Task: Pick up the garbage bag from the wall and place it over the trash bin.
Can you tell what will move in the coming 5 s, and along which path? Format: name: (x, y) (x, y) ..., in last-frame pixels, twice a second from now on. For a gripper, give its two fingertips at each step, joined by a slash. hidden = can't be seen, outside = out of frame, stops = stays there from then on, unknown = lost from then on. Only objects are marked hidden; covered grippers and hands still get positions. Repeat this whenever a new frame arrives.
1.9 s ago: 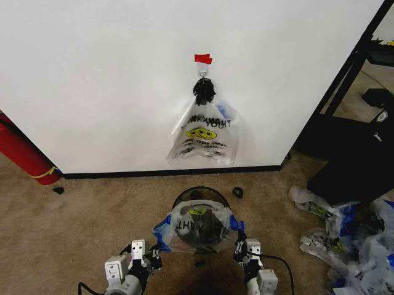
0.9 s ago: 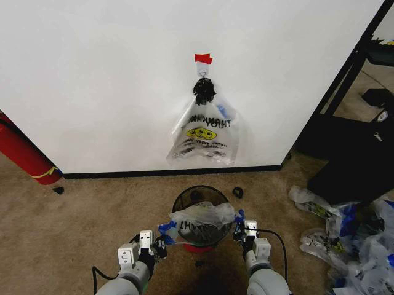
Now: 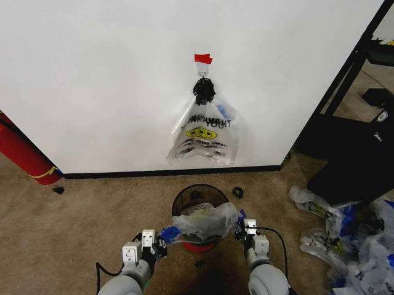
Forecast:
clear plastic bag with blue handles: (202, 223) (202, 226) (202, 228) (202, 230) (201, 232) stops
robot's left gripper: (165, 236)/(165, 236) (160, 246)/(171, 246) (151, 251)/(176, 252) (142, 248)/(172, 249) (134, 261)/(164, 266) (140, 192)/(169, 196) (159, 184)/(181, 196) (180, 176)/(195, 193) (186, 186)/(198, 201) (192, 186)/(200, 194) (194, 190)/(195, 192)
robot's right gripper: (240, 218)/(240, 218) (248, 220)/(237, 221) (258, 228)/(234, 233) (261, 230)/(236, 236) (275, 217)/(249, 222) (286, 207)/(259, 209) (305, 205)/(277, 203) (317, 207)/(284, 205) (327, 213)/(294, 210) stops

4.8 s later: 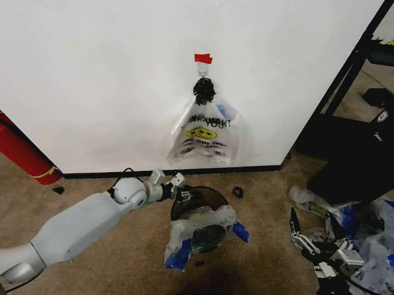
clear plastic bag with blue handles: (201, 234) (206, 233) (208, 218) (203, 209) (203, 211) (202, 212) stops
black mesh trash bin with red base: (199, 219) (202, 218) (199, 208) (191, 204) (189, 208) (187, 212) stops
robot's left gripper: (194, 188)/(198, 193) (193, 192)/(193, 192) (183, 182)/(183, 182) (164, 191)/(164, 191) (161, 201)/(162, 200) (162, 205)/(164, 204) (149, 204)/(163, 198) (149, 187)/(174, 188) (172, 172)/(196, 182) (192, 171)/(213, 182) (200, 178)/(224, 187)
robot's right gripper: (328, 215)/(294, 211) (323, 215)/(291, 212) (318, 213)/(287, 210) (310, 210)/(280, 208) (307, 211)/(277, 209) (303, 211)/(274, 210) (302, 210)/(273, 209) (303, 208)/(274, 205) (313, 211)/(284, 204) (316, 215)/(288, 207) (313, 217)/(285, 210)

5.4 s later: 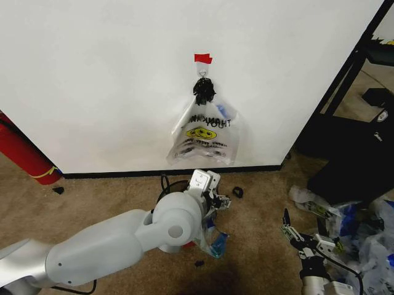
clear plastic bag with blue handles: (201, 214) (201, 214) (200, 214) (200, 214) (201, 215) (200, 215) (201, 214) (202, 214) (202, 213) (197, 208) (190, 201)
black mesh trash bin with red base: (187, 213) (187, 213) (187, 213) (186, 213) (186, 213) (186, 213) (186, 212) (186, 212) (185, 210) (184, 207) (184, 204)
robot's left gripper: (205, 186)/(227, 196) (207, 193)/(215, 197) (202, 197)/(202, 197) (196, 198)/(196, 198) (207, 195)/(208, 196) (199, 197)/(200, 197) (192, 196)/(192, 196) (190, 196)/(190, 196) (191, 199)/(191, 199) (178, 183)/(178, 183) (154, 184)/(154, 184)
robot's right gripper: (315, 219)/(287, 211) (314, 218)/(287, 210) (299, 213)/(273, 208) (250, 196)/(229, 195) (245, 198)/(223, 196) (230, 197)/(209, 196) (220, 202)/(202, 200) (210, 203)/(204, 202) (209, 204)/(208, 204) (211, 199)/(211, 198) (208, 198)/(208, 198)

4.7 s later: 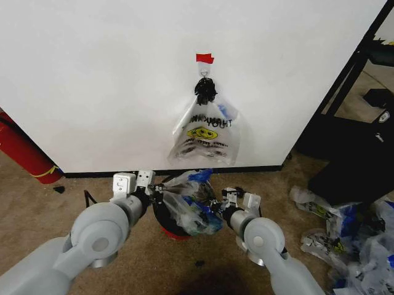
clear plastic bag with blue handles: (193, 203) (188, 200) (183, 196) (184, 198) (186, 198) (187, 198) (190, 199) stops
black mesh trash bin with red base: (183, 205) (185, 204) (188, 204) (191, 202) (192, 202) (195, 203) stops
robot's left gripper: (163, 185)/(163, 185) (148, 186)/(148, 186) (137, 186)/(137, 186) (135, 197)/(135, 197) (135, 194)/(143, 193) (128, 183)/(152, 181) (162, 187)/(187, 197) (171, 182)/(191, 193) (187, 191)/(197, 197) (185, 193)/(186, 194) (179, 191)/(189, 199)
robot's right gripper: (209, 199)/(209, 199) (211, 197)/(210, 197) (213, 197)/(213, 197) (216, 194)/(216, 194) (217, 194)/(216, 194) (221, 196)/(221, 196) stops

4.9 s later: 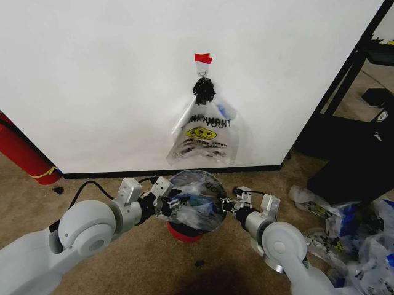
clear plastic bag with blue handles: (191, 200) (191, 200) (192, 200) (193, 199) (193, 199) (194, 199) (198, 200) (205, 199) (215, 200) (210, 200) (211, 200)
black mesh trash bin with red base: (195, 205) (195, 205) (197, 201) (199, 198) (201, 196) (201, 196) (202, 196) (207, 194) (219, 196) (211, 197) (212, 197)
robot's left gripper: (181, 191)/(189, 197) (182, 192)/(188, 197) (187, 197)/(187, 197) (199, 223)/(199, 223) (195, 239)/(195, 239) (196, 241)/(196, 241) (198, 247)/(198, 247) (191, 240)/(202, 248) (188, 218)/(209, 231) (187, 207)/(194, 210) (202, 191)/(202, 191)
robot's right gripper: (219, 196)/(219, 196) (220, 196)/(219, 196) (220, 195)/(220, 195) (226, 191)/(225, 191) (229, 189)/(229, 188) (228, 188)/(228, 188) (230, 188)/(230, 188) (235, 187)/(234, 187) (246, 189)/(246, 189) (239, 188)/(239, 188) (240, 186)/(239, 186)

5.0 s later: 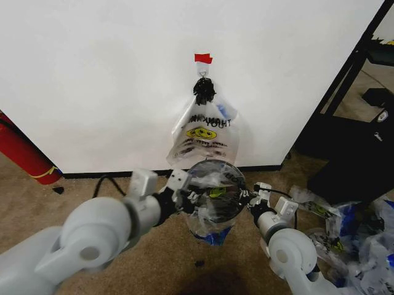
clear plastic bag with blue handles: (211, 200) (215, 200) (218, 199) (220, 193) (220, 192) (219, 194) (217, 193) (216, 193) (217, 193) (221, 194) (225, 194)
black mesh trash bin with red base: (212, 197) (216, 197) (218, 195) (220, 189) (220, 186) (218, 186) (217, 184) (216, 183) (216, 183) (220, 185) (225, 187)
robot's left gripper: (202, 191)/(202, 191) (214, 194)/(214, 194) (214, 200)/(215, 200) (213, 200)/(213, 200) (224, 199)/(225, 199) (229, 196)/(229, 196) (227, 195)/(227, 195) (225, 195)/(225, 195) (224, 195)/(224, 195) (227, 194)/(227, 194) (240, 187)/(240, 188)
robot's right gripper: (240, 186)/(239, 186) (244, 185)/(243, 185) (244, 182)/(244, 182) (246, 172)/(246, 172) (247, 171)/(247, 171) (247, 168)/(246, 168) (247, 167)/(247, 166) (246, 166)/(246, 166) (246, 165)/(246, 165) (250, 168)/(250, 168) (255, 172)/(254, 172)

